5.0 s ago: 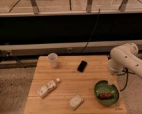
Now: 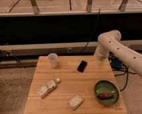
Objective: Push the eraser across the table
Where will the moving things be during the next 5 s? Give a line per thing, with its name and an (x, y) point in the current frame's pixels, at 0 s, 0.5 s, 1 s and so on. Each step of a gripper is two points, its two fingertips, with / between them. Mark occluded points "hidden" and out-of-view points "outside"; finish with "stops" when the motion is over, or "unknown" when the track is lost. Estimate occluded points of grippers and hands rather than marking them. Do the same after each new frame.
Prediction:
robot's right gripper: (98, 68)/(94, 55) (97, 66)/(94, 56) (95, 61)/(95, 60) (94, 61)/(94, 60) (93, 62)/(93, 61) (93, 63)/(92, 62) (92, 64)/(92, 63) (91, 64)/(91, 63) (89, 65)/(89, 65) (87, 67)/(86, 66) (84, 68)/(83, 67)

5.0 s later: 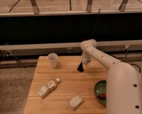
robot's right gripper: (84, 68)/(83, 67) (82, 69)/(81, 69) (79, 71)/(78, 70) (81, 71)/(80, 70) (83, 71)/(83, 71) (79, 72)/(78, 72) (79, 73)/(78, 73) (80, 74)/(79, 74) (76, 76)/(76, 75) (76, 76)/(76, 76) (79, 72)/(78, 72)

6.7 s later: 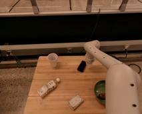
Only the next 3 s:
black eraser: (82, 66) (80, 66) (79, 66) (78, 66) (78, 66) stops
robot's right gripper: (87, 67)/(87, 66) (86, 67)/(86, 66) (85, 68)/(84, 67) (80, 69)/(80, 68) (76, 70)/(75, 70) (75, 71)/(75, 71) (76, 68)/(76, 68)

